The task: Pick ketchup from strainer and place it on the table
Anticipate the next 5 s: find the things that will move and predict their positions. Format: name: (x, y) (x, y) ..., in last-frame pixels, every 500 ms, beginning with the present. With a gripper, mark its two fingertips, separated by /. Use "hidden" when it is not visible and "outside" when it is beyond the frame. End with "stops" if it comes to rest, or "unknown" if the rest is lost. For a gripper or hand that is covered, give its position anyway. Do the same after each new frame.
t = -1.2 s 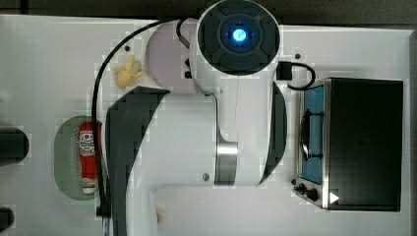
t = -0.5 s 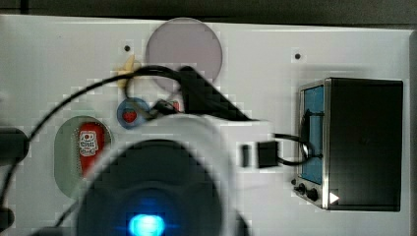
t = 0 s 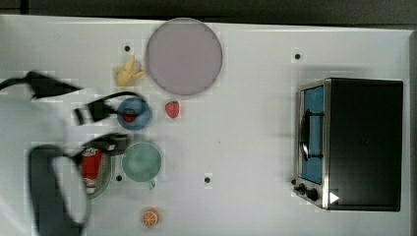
red ketchup bottle: (91, 155) (91, 155) (91, 155) (91, 155) (91, 155) (92, 155) (90, 154) (78, 153) (76, 149) (120, 130) hidden
gripper: (119, 138)/(78, 121) (65, 167)/(26, 163) (67, 162)/(32, 163) (93, 157)/(62, 157) (93, 158)/(64, 158) (98, 153)/(75, 153) (97, 153)/(78, 153) (81, 155)/(59, 151) (79, 153)/(55, 150) (139, 121)/(114, 118) (226, 107)/(201, 103)

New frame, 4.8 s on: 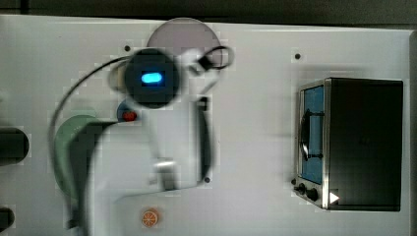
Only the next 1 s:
gripper: (191, 105)/(165, 102) (253, 122)/(229, 116) (240, 137)/(220, 132)

